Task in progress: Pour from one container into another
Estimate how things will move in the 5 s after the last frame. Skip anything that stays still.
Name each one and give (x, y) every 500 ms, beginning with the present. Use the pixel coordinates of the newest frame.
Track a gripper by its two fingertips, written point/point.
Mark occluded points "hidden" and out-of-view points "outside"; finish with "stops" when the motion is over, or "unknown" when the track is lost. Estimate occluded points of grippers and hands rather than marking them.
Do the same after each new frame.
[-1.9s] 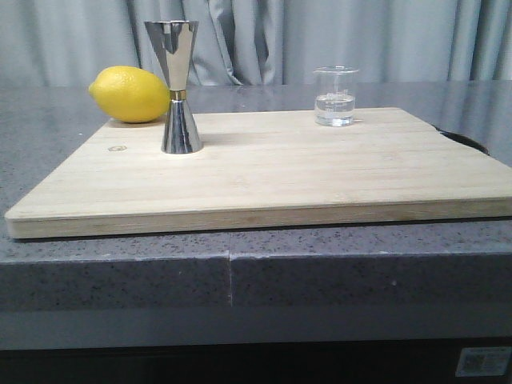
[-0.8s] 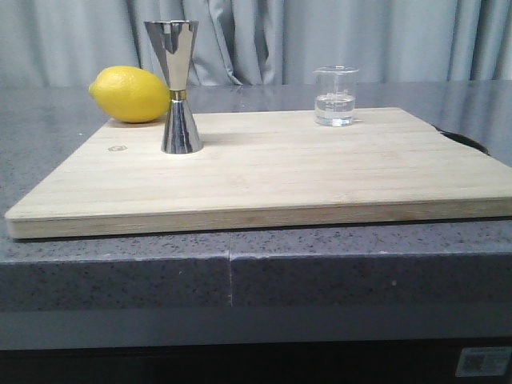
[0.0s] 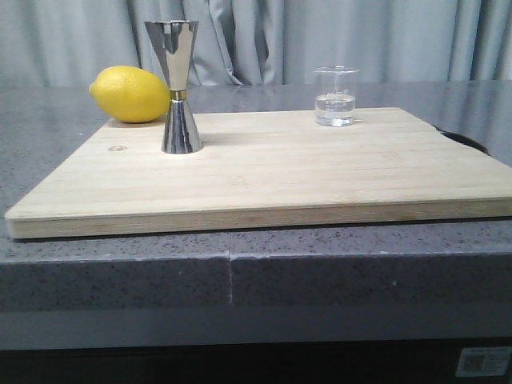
robot's left gripper: outside outside outside outside outside outside outside outside (71, 18)/(85, 18) (79, 0)/outside (122, 38)/(124, 34)

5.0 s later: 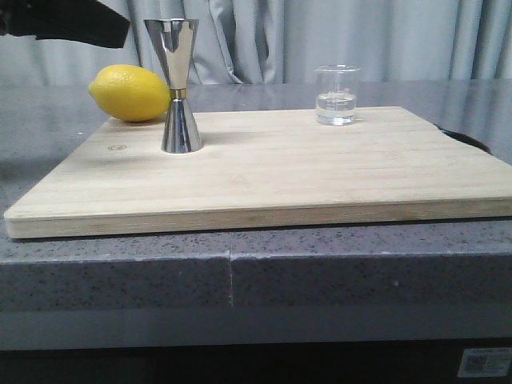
steel jigger: (177, 86) (177, 86) (177, 86) (177, 86) (177, 85) (177, 83) (178, 79) (180, 64) (181, 46) (192, 37) (196, 40)
robot's left gripper: (122, 38)/(124, 34) (161, 85)/(163, 85) (189, 98)/(193, 100) (205, 107)/(212, 108) (206, 107)/(212, 108) (207, 107)/(210, 108) (208, 105)/(210, 105) (213, 93)/(215, 93) (212, 62)/(214, 62) (227, 54)/(229, 53) (228, 55)/(230, 55)
robot's right gripper: outside outside outside outside outside outside outside outside (408, 13)/outside (355, 57)/(418, 40) (324, 71)/(384, 59)

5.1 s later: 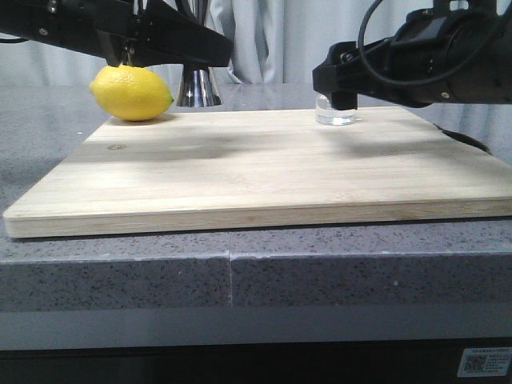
steel jigger: (196, 40) (197, 41) (197, 41) (196, 41) (196, 42) (196, 42) (196, 42) (196, 43) (199, 44) (201, 44) (210, 46)
robot's left gripper: (228, 56)/(230, 55) (229, 56)/(231, 56) (229, 56)/(231, 56) (228, 57)/(230, 56) (228, 57)/(230, 57) (228, 58)/(230, 57) (228, 58)/(230, 57) (228, 58)/(230, 57) (228, 58)/(230, 58) (228, 59)/(230, 59) (246, 62)/(248, 61)
robot's right gripper: (323, 74)/(382, 62) (316, 85)/(374, 74) (309, 77)/(366, 68) (303, 88)/(357, 79) (303, 89)/(358, 81) (318, 87)/(357, 81) (320, 87)/(351, 82) (320, 87)/(350, 82) (319, 55)/(351, 49) outside outside

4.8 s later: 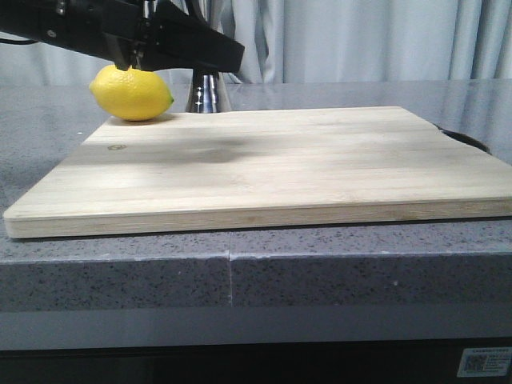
steel jigger: (207, 46) (213, 46) (226, 49) stops
robot's left gripper: (240, 61)/(242, 60) (247, 61)/(248, 61) (263, 62)/(265, 62) stops

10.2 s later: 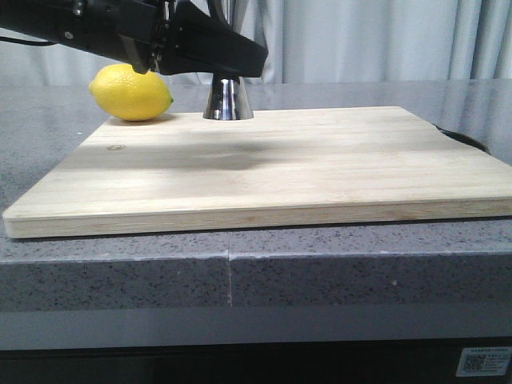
small glass beaker: hidden hidden (389, 67) (379, 86) (389, 81) (392, 87) (391, 91) (391, 95) stops
robot's right gripper: outside outside (376, 32)/(412, 23) (355, 77)/(388, 71) (371, 74)/(404, 68) (373, 79)/(405, 73) (370, 90)/(402, 84) (369, 92)/(401, 86) (369, 91)/(400, 85) (364, 101)/(402, 94) (363, 101)/(403, 94)

